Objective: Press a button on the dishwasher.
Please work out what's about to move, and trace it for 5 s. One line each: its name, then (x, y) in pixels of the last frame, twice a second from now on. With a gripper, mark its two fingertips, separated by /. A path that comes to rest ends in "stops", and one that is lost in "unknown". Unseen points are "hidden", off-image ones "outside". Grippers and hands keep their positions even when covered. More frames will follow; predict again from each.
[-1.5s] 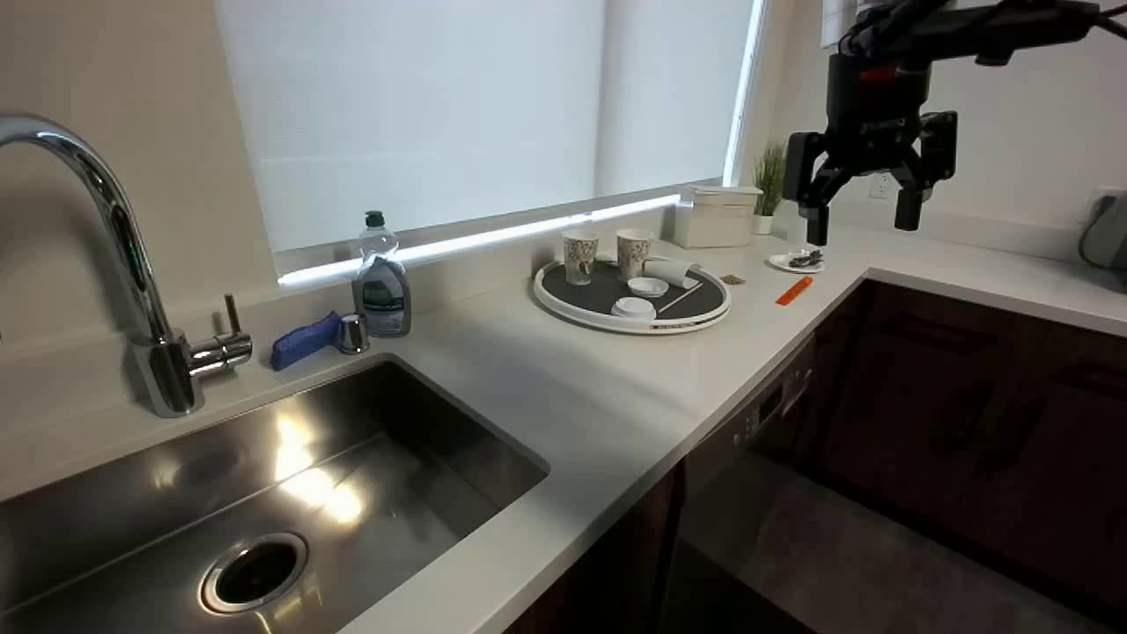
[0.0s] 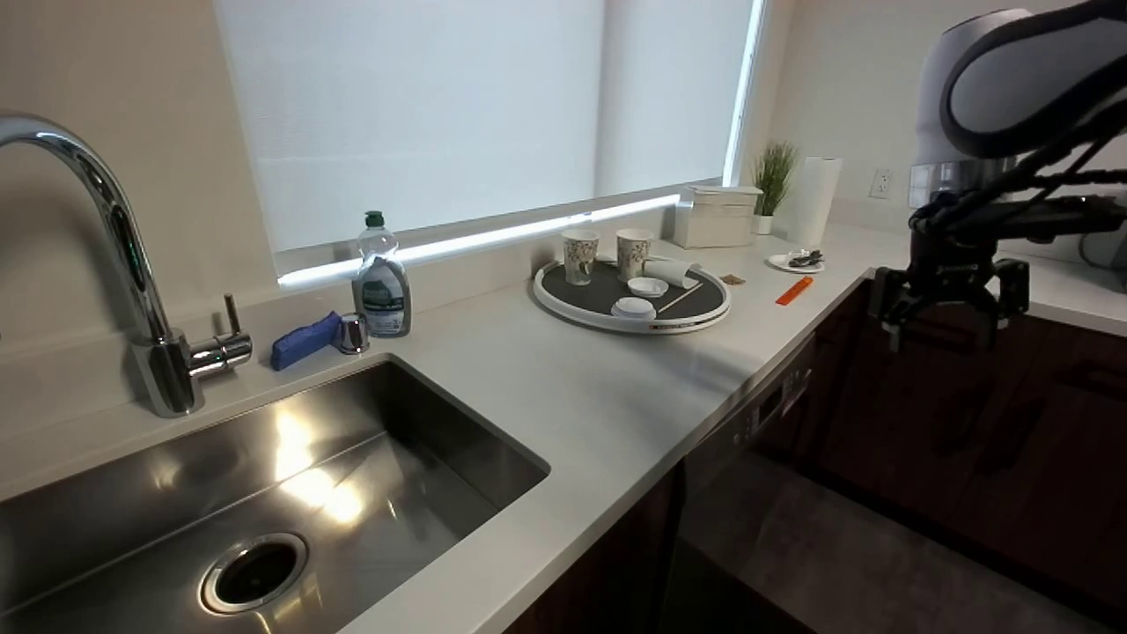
gripper: (981, 348)/(902, 352) (959, 356)/(893, 360) (953, 353)/(892, 360) (936, 358)/(899, 372) (918, 378)/(888, 388) (917, 375)/(887, 386) (934, 385)/(902, 397) (928, 389)/(899, 404) (924, 391)/(895, 406) (917, 396)/(891, 414) (883, 397)/(869, 409)

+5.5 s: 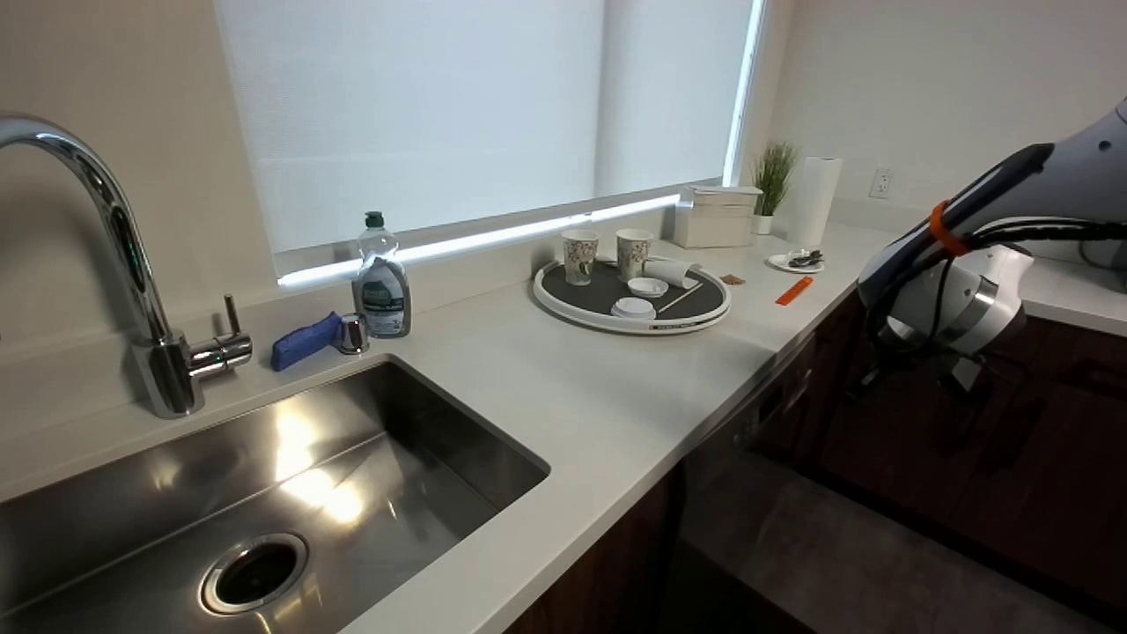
gripper: (844, 402)/(842, 404) (821, 401)/(821, 401) (805, 395)/(805, 395) (793, 395)/(793, 395) (789, 395)/(789, 395) (788, 395)/(788, 395) (788, 395)/(788, 395) (788, 395)/(788, 395) (790, 396)/(790, 396) (811, 397)/(811, 398) (811, 391)/(811, 391)

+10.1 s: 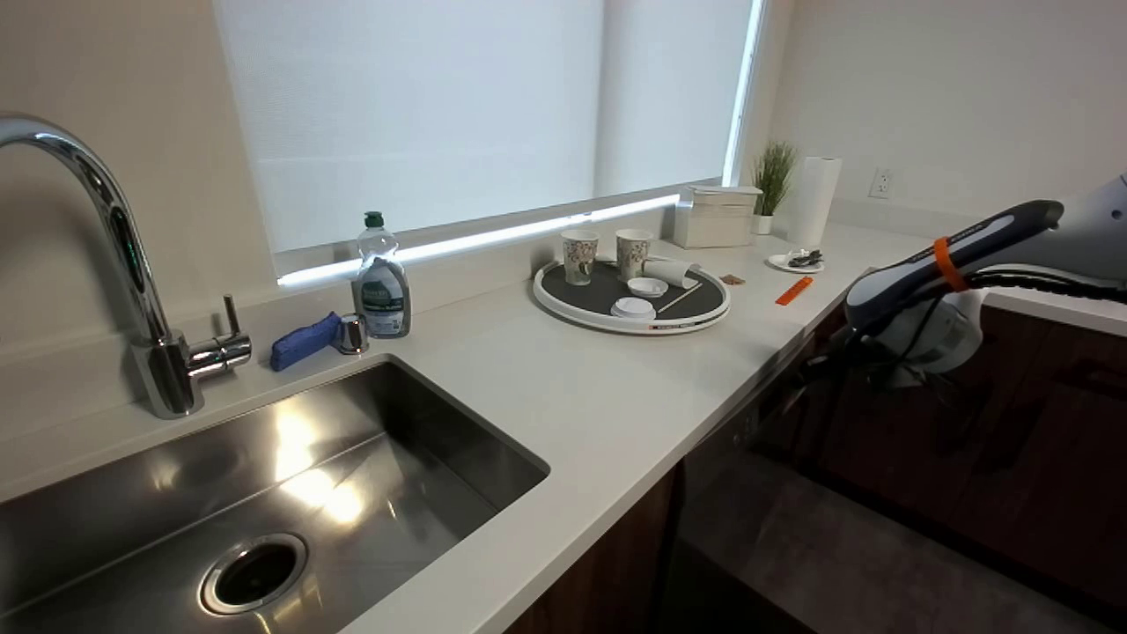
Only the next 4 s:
gripper: (795, 386)/(795, 386) (795, 386)/(794, 386) (795, 386)/(794, 386) (795, 386)/(794, 386) (796, 386)/(796, 386) (816, 394)/(816, 394) (836, 409)/(834, 410) (875, 407)/(867, 422) (903, 395)/(892, 421)

